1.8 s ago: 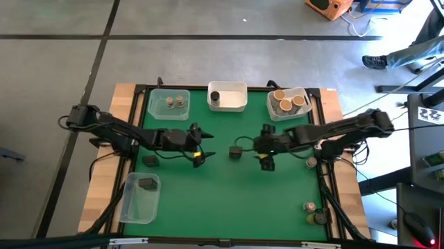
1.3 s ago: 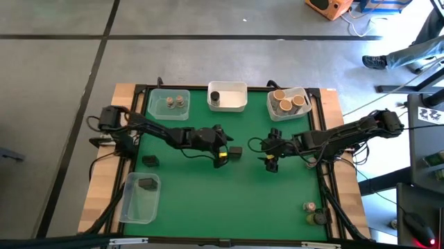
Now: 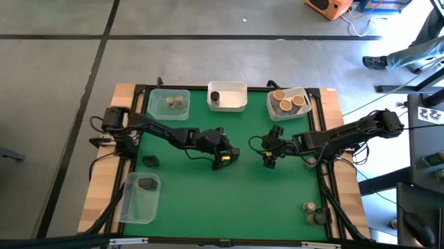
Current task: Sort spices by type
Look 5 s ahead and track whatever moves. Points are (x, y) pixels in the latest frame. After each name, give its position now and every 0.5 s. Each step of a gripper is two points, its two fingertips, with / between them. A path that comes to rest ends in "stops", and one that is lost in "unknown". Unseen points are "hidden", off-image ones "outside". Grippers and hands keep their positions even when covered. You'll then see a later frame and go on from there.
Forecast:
black spice box: (234, 153) (212, 165) (191, 176) hidden hidden hidden (147, 194) stops
robot's left gripper: (233, 149)/(233, 155) (219, 155)/(218, 161) (190, 172)/(189, 178) (162, 184)/(162, 190) (149, 188)/(149, 194) (149, 189)/(150, 195) (151, 188)/(152, 195) (148, 187)/(151, 198) (150, 172)/(152, 183) (155, 136)/(159, 147) (156, 145)/(160, 154)
robot's right gripper: (257, 152)/(261, 138) (257, 150)/(261, 137) (255, 148)/(260, 135) (255, 145)/(261, 132) (255, 145)/(261, 132) (255, 145)/(261, 133) (255, 145)/(261, 133) (255, 145)/(261, 133) (255, 145)/(261, 132) (252, 142)/(257, 128) (252, 142)/(256, 128)

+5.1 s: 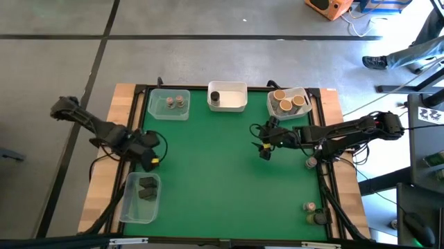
robot's left gripper: (154, 147)/(158, 156) (153, 151)/(155, 161) (153, 154)/(154, 164) (151, 156)/(153, 165) (152, 157)/(152, 162) (155, 160)/(156, 165) (146, 187)/(146, 193) (145, 203)/(145, 209) (147, 202)/(147, 208) (149, 200)/(150, 206) (151, 201)/(152, 211)

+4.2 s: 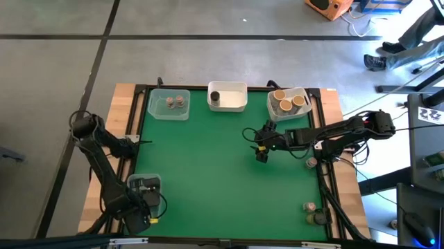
robot's left gripper: (147, 201)/(148, 207) (150, 200)/(150, 207) (149, 202)/(150, 213) (154, 194)/(154, 206) (180, 153)/(182, 165) (207, 142)/(207, 153) (213, 129)/(213, 140) (217, 133)/(216, 144) stops
robot's right gripper: (250, 146)/(254, 133) (249, 146)/(254, 133) (249, 146)/(253, 133) (248, 147)/(252, 135) (249, 148)/(253, 136) (268, 147)/(273, 134) (284, 147)/(290, 135) (295, 159)/(303, 148) (305, 166)/(310, 153) (308, 167)/(311, 155) (296, 170)/(302, 160)

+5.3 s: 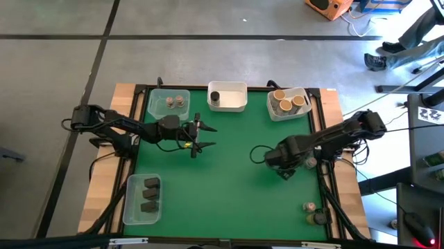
robot's right gripper: (292, 170)/(299, 161) (297, 164)/(308, 160) (302, 168)/(314, 165) (302, 167)/(313, 163) (290, 165)/(301, 159) (295, 162)/(306, 158) (289, 164)/(299, 159) (272, 159)/(282, 153) (283, 165)/(287, 154) (285, 165)/(289, 155) (276, 162)/(280, 155)

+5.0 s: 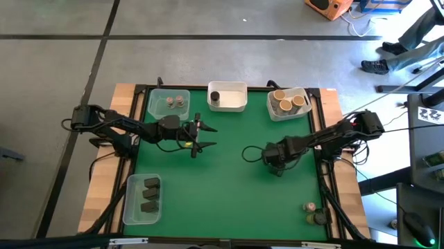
robot's left gripper: (217, 132)/(216, 143) (218, 133)/(217, 143) (218, 138)/(217, 149) (218, 139)/(217, 149) (234, 143)/(233, 153) (246, 148)/(246, 157) (245, 149)/(245, 158) (245, 150)/(245, 156) (230, 131)/(231, 138) (194, 106)/(198, 112) (176, 99)/(181, 103)
robot's right gripper: (276, 162)/(280, 155) (243, 156)/(246, 148) (235, 157)/(239, 149) (235, 156)/(239, 145) (246, 150)/(250, 139) (258, 140)/(264, 129) (258, 140)/(264, 130) (258, 141)/(264, 131) (258, 141)/(264, 130) (255, 142)/(262, 132) (256, 137)/(264, 128)

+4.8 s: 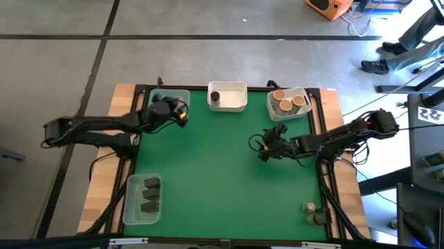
robot's left gripper: (179, 99)/(185, 104) (177, 99)/(183, 102) (179, 101)/(184, 105) (179, 104)/(184, 107) (177, 103)/(186, 108) (181, 99)/(188, 105) (193, 110)/(198, 119) (206, 118)/(208, 129) (212, 124)/(213, 135) stops
robot's right gripper: (256, 140)/(263, 130) (256, 136)/(264, 127) (256, 137)/(263, 128) (256, 137)/(263, 128) (256, 138)/(263, 129) (256, 138)/(263, 129) (255, 140)/(262, 130) (255, 141)/(261, 131) (255, 152)/(260, 142) (277, 167)/(285, 159) (294, 183)/(306, 178)

